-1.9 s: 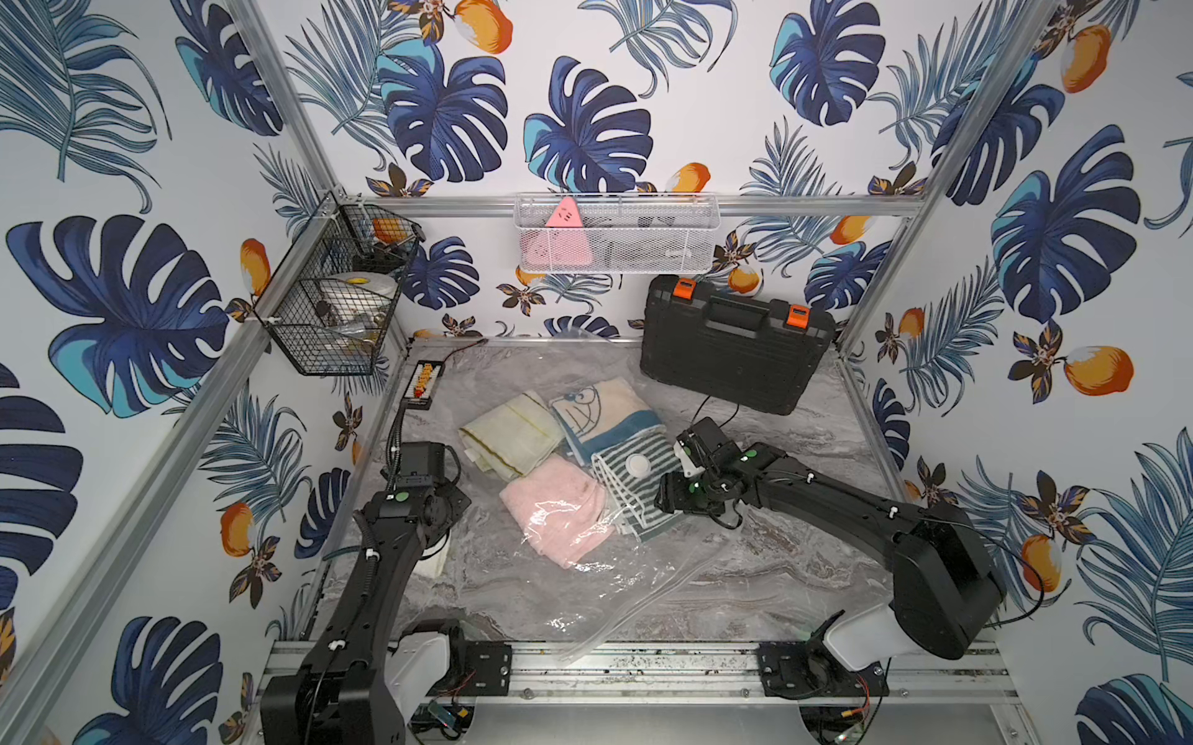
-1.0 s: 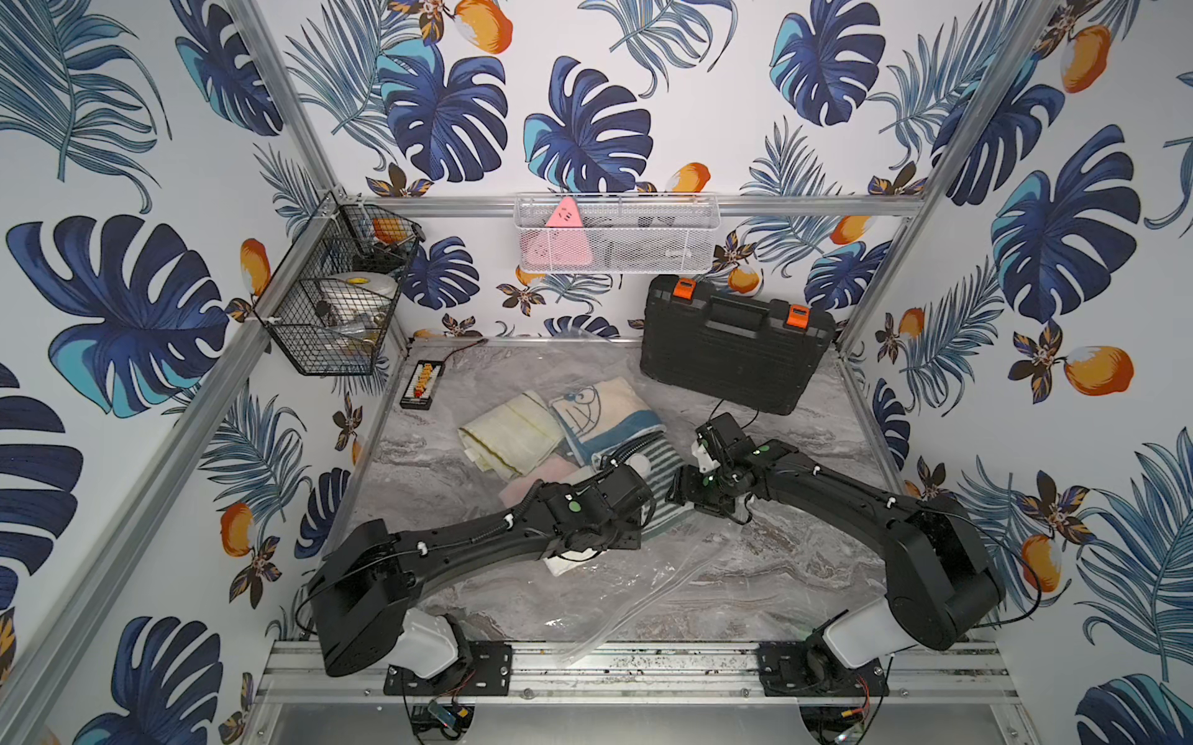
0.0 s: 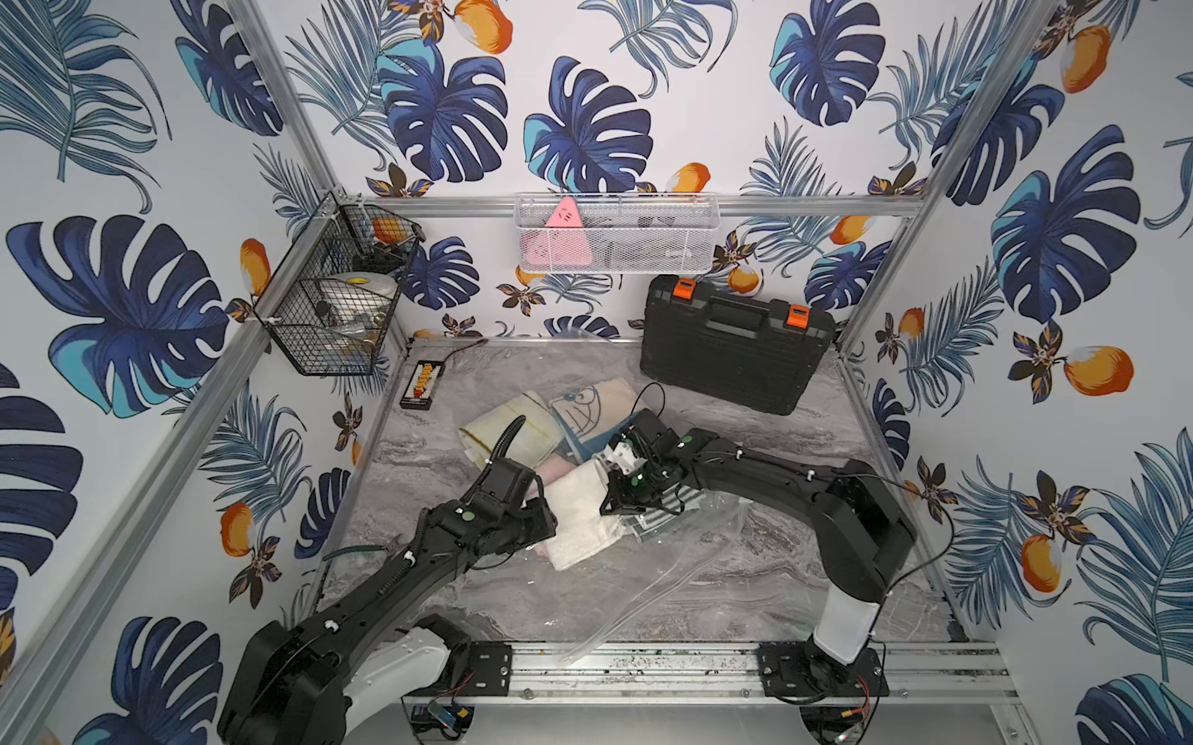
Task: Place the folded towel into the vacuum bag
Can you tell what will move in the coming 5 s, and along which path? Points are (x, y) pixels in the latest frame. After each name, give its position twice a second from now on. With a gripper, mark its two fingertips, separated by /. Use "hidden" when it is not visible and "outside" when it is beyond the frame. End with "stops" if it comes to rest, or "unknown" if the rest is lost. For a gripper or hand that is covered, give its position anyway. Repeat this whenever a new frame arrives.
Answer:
white folded towel: (580, 516) (652, 492) (648, 497) (666, 494) (698, 486) (729, 478) (739, 493) (698, 554) (649, 570) (632, 566) (623, 569)
robot's left gripper: (533, 530)/(556, 521) (608, 508)/(624, 506) (624, 511)/(633, 510) (610, 498)/(621, 497) (609, 489)/(625, 491) (640, 525)/(667, 541) (652, 560)/(676, 586) (644, 519)/(645, 520) (657, 505)/(658, 506) (622, 501)/(623, 501) (652, 523)/(653, 523)
robot's right gripper: (603, 512)/(604, 512) (681, 492)/(686, 490) (641, 503)/(655, 498) (628, 521)/(659, 509) (653, 504)/(659, 502) (721, 480)/(728, 482) (732, 503)/(739, 506) (695, 574)/(702, 575) (654, 588)/(662, 587) (608, 569)/(634, 562) (654, 579)/(682, 586)

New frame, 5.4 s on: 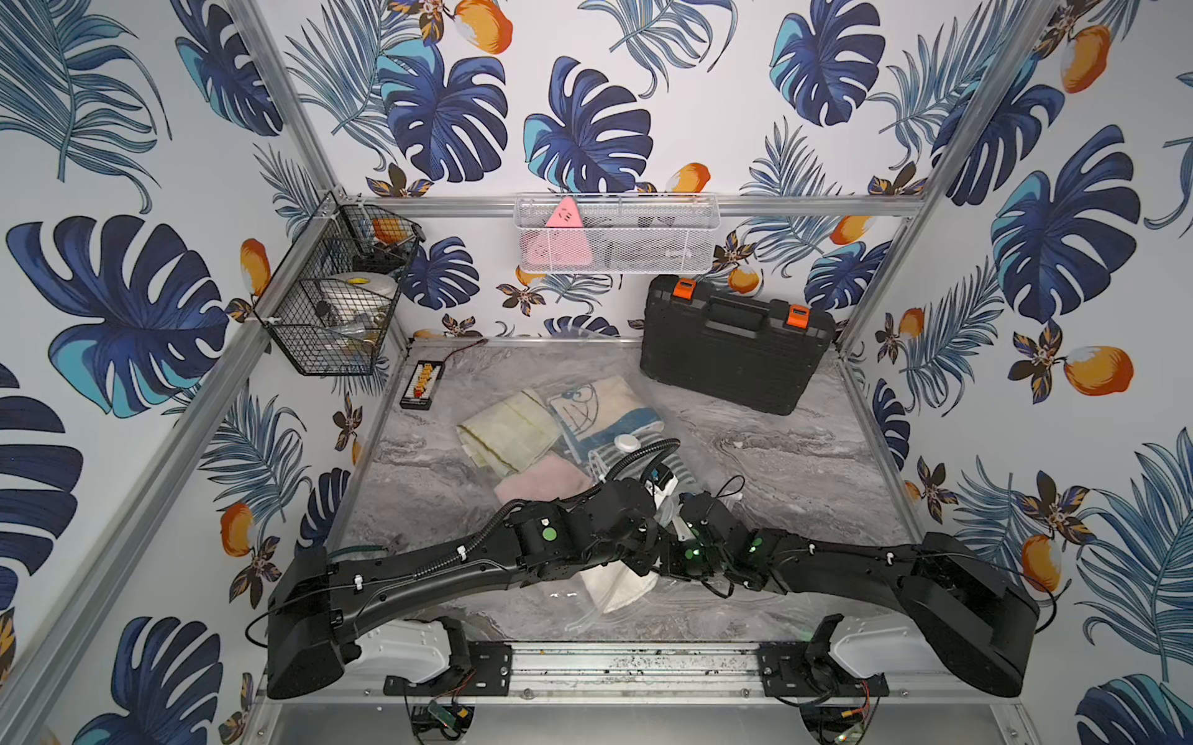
white folded towel: (617, 574) (619, 558) (615, 560) (609, 551) (602, 535) (596, 531) (597, 532) (598, 539) (597, 541) (592, 536) (582, 520)
robot's left gripper: (662, 532)/(663, 532) (664, 534)/(665, 535) (664, 538)/(665, 539) (665, 533)/(666, 534) (667, 532)/(668, 533) (665, 525)/(665, 526) (664, 525)/(665, 526) (667, 519)/(668, 520) (661, 526)/(662, 527) (667, 519)/(668, 520) (672, 509)/(673, 509)
robot's right gripper: (643, 564)/(646, 565) (626, 528)/(633, 529) (638, 557)/(660, 566) (638, 539)/(639, 540) (605, 529)/(605, 530) (583, 529)/(584, 530) (603, 544)/(604, 545) (622, 539)/(639, 552) (618, 532)/(618, 532) (617, 530)/(618, 532) (601, 500)/(601, 501)

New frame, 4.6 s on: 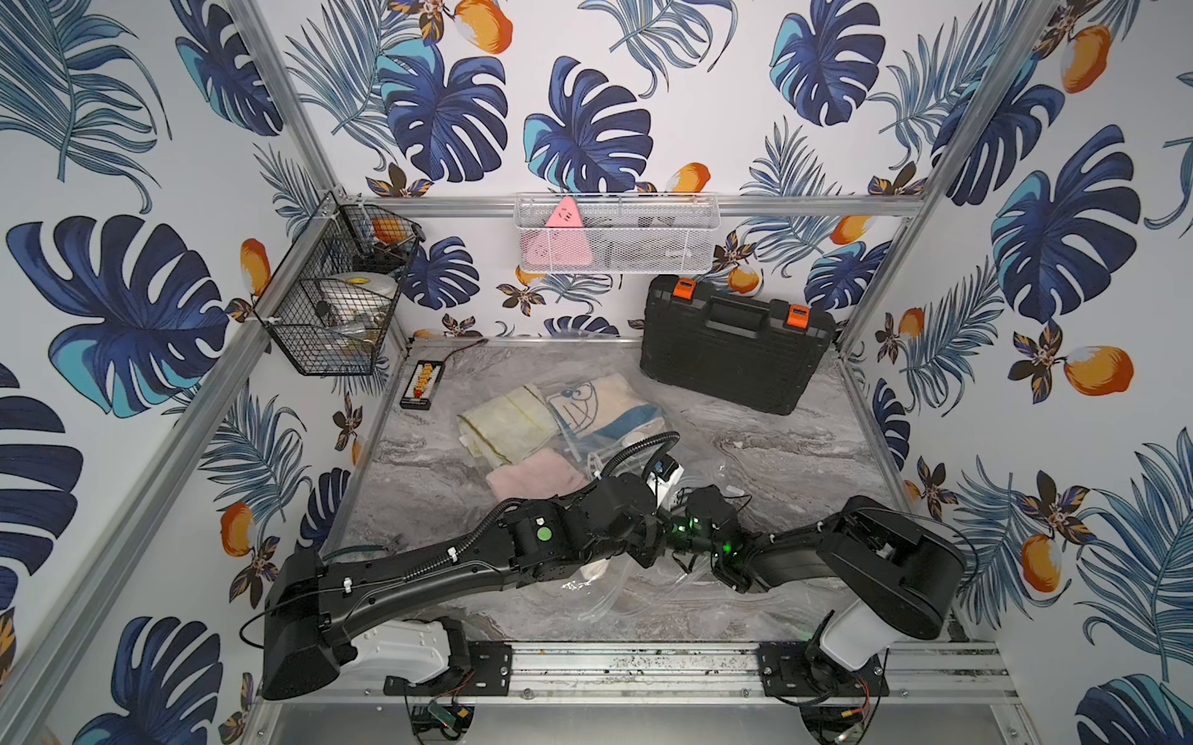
white folded towel: (591, 535) (580, 516) stops
robot's left gripper: (669, 516)/(670, 517) (672, 507)/(673, 508) (672, 510)/(673, 511) (669, 511)/(670, 512) (663, 512)/(675, 521) (635, 493)/(659, 508) (614, 490)/(640, 504) (624, 501)/(648, 512) (623, 514)/(646, 524) (582, 555)/(604, 562) (611, 549)/(637, 566)
robot's right gripper: (607, 521)/(608, 522) (597, 489)/(597, 490) (581, 521)/(582, 522) (552, 516)/(553, 517) (569, 527)/(581, 536) (605, 545)/(630, 558) (662, 558)/(693, 567) (720, 487)/(756, 497) (667, 476)/(699, 482) (677, 519)/(707, 527) (738, 508)/(775, 533)

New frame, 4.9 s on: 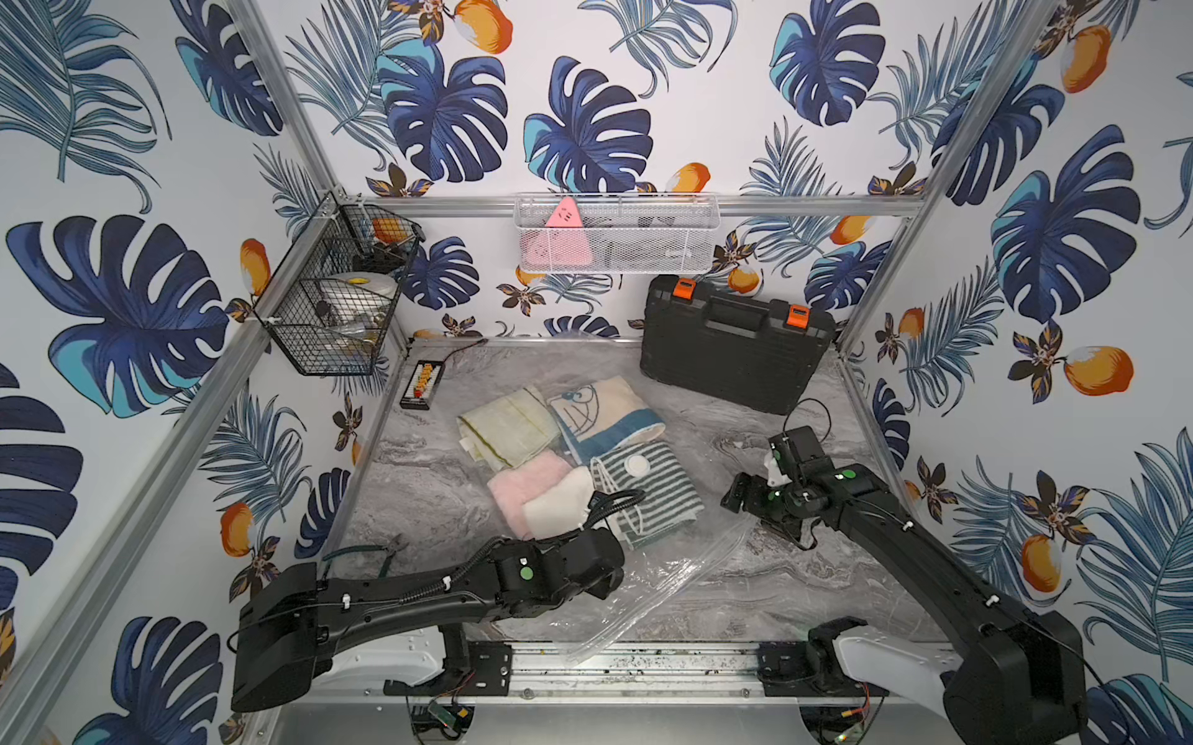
clear plastic vacuum bag: (587, 505) (587, 505) (589, 505) (593, 501) (608, 471) (602, 477) (589, 484) (586, 484) (585, 483) stops
pink folded towel: (541, 499) (541, 499) (541, 499) (544, 501) (565, 497) (559, 501) (550, 501) (546, 500) stops
green and white striped towel: (647, 490) (647, 490) (647, 488) (651, 484) (664, 449) (660, 464) (652, 471) (648, 471) (646, 470) (643, 469) hidden
robot's left gripper: (593, 547)/(618, 558) (628, 563)/(652, 588) (626, 567)/(656, 600) (632, 589)/(654, 631) (610, 498)/(612, 499) (607, 526)/(608, 527) (574, 512)/(575, 513) (569, 506)/(596, 524) (661, 488)/(687, 528) (660, 500)/(664, 508) (612, 458)/(614, 459)
robot's right gripper: (723, 503)/(761, 523) (732, 514)/(754, 541) (744, 518)/(745, 519) (744, 496)/(744, 496) (749, 404)/(749, 404) (749, 442)/(749, 442) (735, 492)/(735, 492) (717, 472)/(717, 472) (722, 457)/(722, 457) (720, 451)/(720, 451) (748, 394)/(766, 403)

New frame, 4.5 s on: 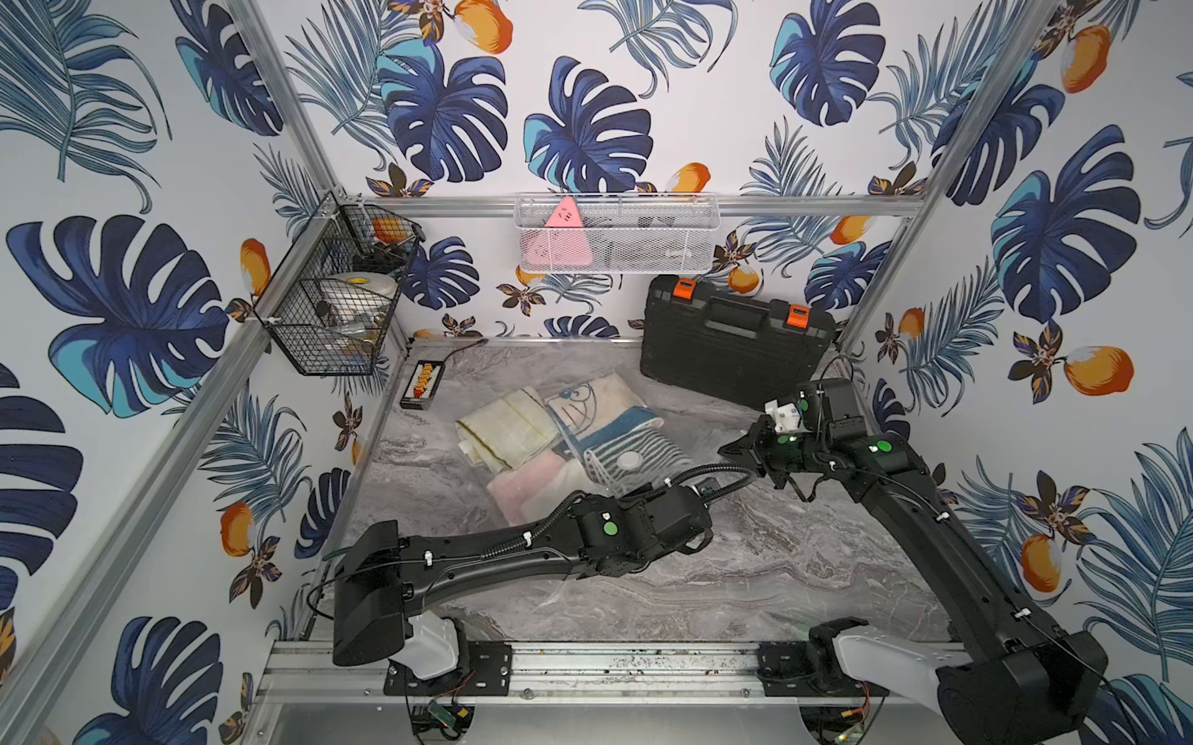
white folded towel: (569, 510) (562, 510) (555, 510) (548, 510) (547, 509) (546, 508) (548, 503) (528, 512) stops
clear plastic vacuum bag: (583, 482) (578, 477) (572, 471) (567, 466) (565, 464) (565, 464) (569, 462) (565, 479) stops
robot's left gripper: (660, 500)/(664, 508) (612, 458)/(614, 459) (602, 454)/(603, 455) (603, 457)/(605, 458) (601, 455)/(602, 457) (596, 452)/(597, 454) (587, 433)/(588, 434) (584, 473)/(585, 474) (579, 484)/(580, 485) (579, 485)/(579, 486) (571, 473)/(584, 485)
robot's right gripper: (720, 451)/(720, 451) (747, 394)/(766, 403) (719, 446)/(739, 435) (690, 413)/(705, 396) (686, 400)/(692, 387) (687, 396)/(688, 394) (721, 393)/(721, 393) (722, 456)/(722, 456) (702, 476)/(702, 472) (709, 477)/(711, 469) (709, 470)/(709, 470)

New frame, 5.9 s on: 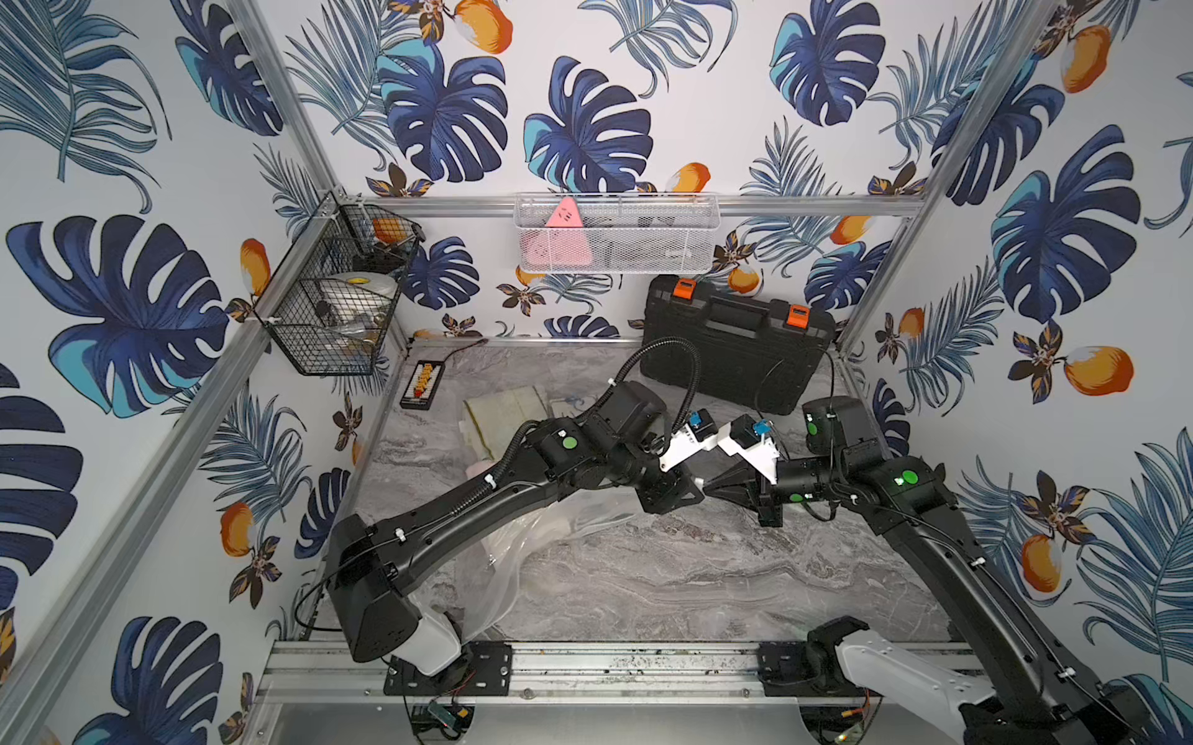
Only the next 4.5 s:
robot's left gripper: (690, 476)/(702, 499) (689, 474)/(698, 494) (686, 467)/(697, 490) (696, 462)/(704, 485) (700, 480)/(702, 484) (691, 493)/(691, 496) (680, 505)/(681, 508) (667, 507)/(669, 510) (669, 486)/(671, 489) (670, 488)/(671, 491)
robot's right gripper: (704, 490)/(704, 490) (702, 487)/(702, 487) (702, 488)/(702, 488) (701, 488)/(701, 488) (701, 489)/(701, 489) (706, 500)/(706, 500) (695, 517)/(696, 515) (681, 506)/(681, 506) (719, 478)/(719, 478) (695, 505)/(697, 495)

